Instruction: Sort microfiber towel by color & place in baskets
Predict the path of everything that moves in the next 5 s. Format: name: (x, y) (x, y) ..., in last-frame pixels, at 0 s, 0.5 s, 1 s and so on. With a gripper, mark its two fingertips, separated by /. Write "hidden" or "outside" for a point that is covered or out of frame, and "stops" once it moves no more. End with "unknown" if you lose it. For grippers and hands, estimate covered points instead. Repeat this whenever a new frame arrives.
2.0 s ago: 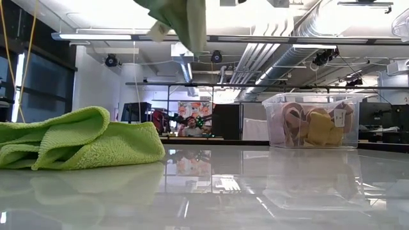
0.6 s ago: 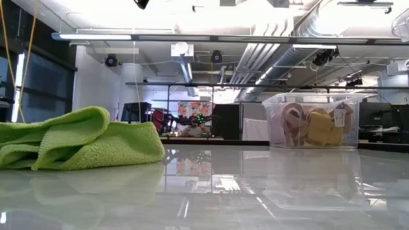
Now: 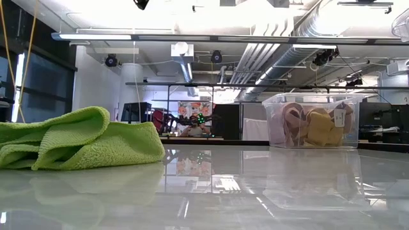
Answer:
clear plastic basket for green towels: (402, 26) (402, 26) (401, 28) (401, 32) (398, 50) (398, 73) stops
robot's left gripper: outside outside outside outside outside outside (133, 7)/(129, 1) (105, 41)/(106, 35) (108, 93)/(89, 80) (102, 157)/(90, 158) (160, 24)/(159, 23)
robot's right gripper: outside outside outside outside outside outside outside (229, 22)/(239, 36) (231, 11)/(241, 28) (232, 8)/(242, 26) outside/(252, 11)

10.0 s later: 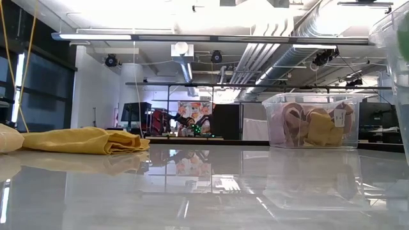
lime green towel: (405, 42) (402, 51) (401, 55) stops
yellow towel: (86, 141) (86, 141) (86, 141) (99, 141) (152, 134) (194, 92) (196, 75) (228, 63) (299, 69) (309, 95) (307, 94)
robot's left gripper: outside outside (65, 91)/(68, 90) (62, 146)/(74, 149) (135, 139)/(136, 139) (183, 73)/(183, 73) (189, 44)/(189, 44) (177, 67)/(177, 66) stops
robot's right gripper: outside outside outside outside (222, 0)/(226, 8) (211, 24)/(218, 36) (194, 46)/(198, 52) (217, 55)/(218, 56) (289, 67)/(290, 67) (295, 102)/(299, 102) (289, 72)/(296, 75)

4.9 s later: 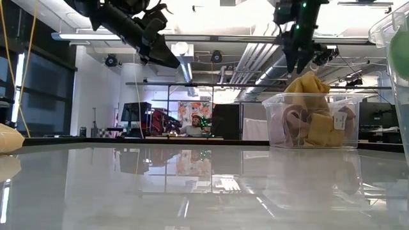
yellow towel: (308, 93) (304, 102) (307, 109) stops
peach towel: (9, 139) (9, 139) (9, 139) (9, 139) (9, 139) (9, 139) (8, 139) (7, 139) (55, 113) (129, 65) (183, 21)
robot's left gripper: (177, 67)/(178, 65) (177, 67)/(178, 65) (178, 66)/(179, 64) (162, 70)/(163, 68) (99, 91)/(100, 89) (10, 100)/(14, 96) outside outside (14, 134)/(14, 134) (151, 34)/(151, 34) outside
robot's right gripper: (290, 76)/(298, 77) (293, 101)/(294, 101) (298, 118)/(299, 118) (282, 89)/(289, 91) (228, 48)/(234, 53) (220, 38)/(225, 44) (221, 40)/(225, 45) (223, 42)/(226, 47) (230, 37)/(233, 43) outside/(209, 6) outside

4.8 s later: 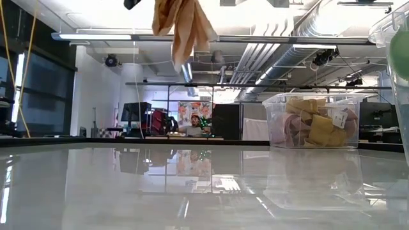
yellow towel: (305, 107) (305, 107) (305, 107) (305, 107) (305, 107) (305, 107) (305, 107) (305, 108) (305, 108) (303, 117) (302, 118)
peach towel: (183, 24) (181, 17) (183, 13) (184, 12) (175, 11) (163, 10) (166, 12) (211, 35) (293, 86) (305, 104) (304, 104)
robot's left gripper: (173, 3)/(173, 3) outside outside outside outside outside outside (155, 9)/outside (159, 17)/(161, 7) stops
robot's right gripper: outside outside outside outside outside outside outside (224, 22)/(224, 23) (310, 77)/(312, 77) (308, 115)/(312, 115) (296, 88)/(309, 91)

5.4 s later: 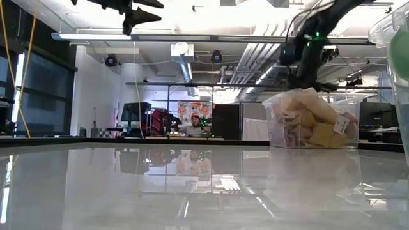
robot's left gripper: (161, 19)/(163, 9) (161, 20)/(163, 10) (162, 17)/(164, 6) outside outside outside outside outside (122, 25)/(121, 18) (115, 77)/(114, 70) (105, 59)/(101, 53)
robot's right gripper: (293, 109)/(300, 111) (290, 108)/(296, 110) (277, 48)/(282, 53) outside outside outside (331, 22)/(324, 33) (319, 59)/(316, 67) stops

